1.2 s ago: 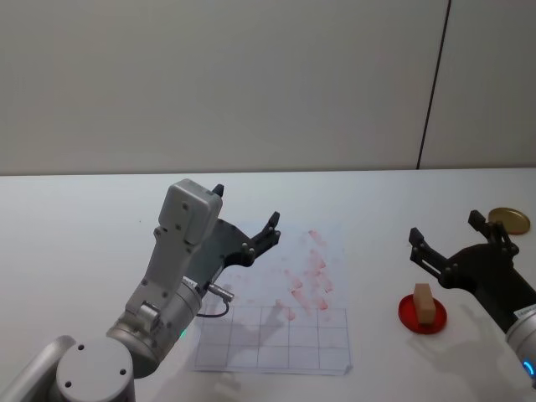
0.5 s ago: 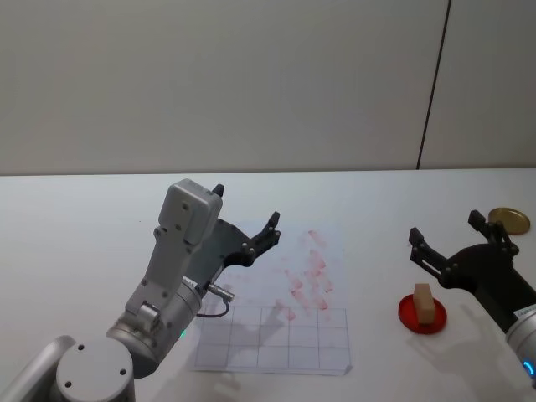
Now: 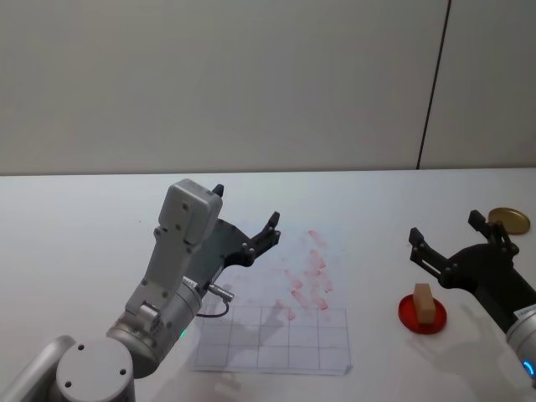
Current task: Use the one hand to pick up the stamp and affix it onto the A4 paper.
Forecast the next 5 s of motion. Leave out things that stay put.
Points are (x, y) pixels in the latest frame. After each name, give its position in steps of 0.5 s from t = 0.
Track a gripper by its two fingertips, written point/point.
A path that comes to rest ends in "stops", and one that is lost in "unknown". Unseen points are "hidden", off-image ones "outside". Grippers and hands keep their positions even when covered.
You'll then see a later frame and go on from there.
wooden stamp: (425, 304) (425, 304) (425, 304) (425, 304) (425, 304) (425, 305) (428, 307) (432, 306) (421, 275) (386, 264) (344, 276)
robot's right gripper: (411, 236)/(466, 218) (413, 233)/(469, 217) (397, 249)/(453, 237) (388, 270)/(444, 261) (392, 288)/(444, 282) (402, 301)/(427, 299) (413, 307)/(426, 306) (421, 308)/(434, 308) (414, 270)/(427, 270) (368, 247)/(380, 245) (305, 264)/(317, 260)

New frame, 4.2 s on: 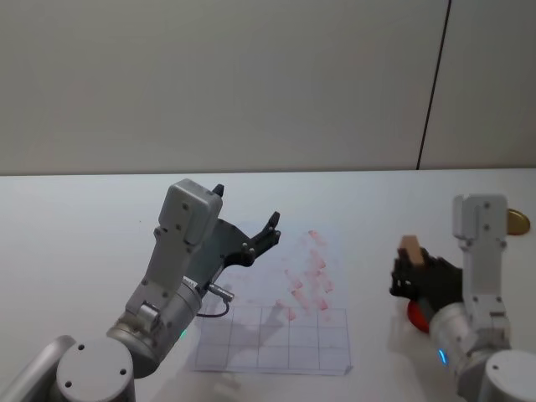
wooden stamp: (412, 256) (369, 269) (327, 281) (292, 292) (293, 294) (299, 284) (320, 247) (368, 236) (399, 266) (426, 286) (435, 301)
A4 paper with grid and red marks: (276, 295) (275, 294) (273, 294) (272, 293) (273, 295) (277, 291) (281, 284) stops
robot's right gripper: (402, 256)/(415, 255) (341, 251)/(353, 248) (292, 275)/(303, 271) (284, 297)/(295, 293) (285, 305)/(296, 301) (286, 298)/(297, 294) (306, 249)/(318, 245) (359, 232)/(371, 230) (388, 271)/(400, 268) (414, 289)/(427, 286) (426, 300)/(444, 297)

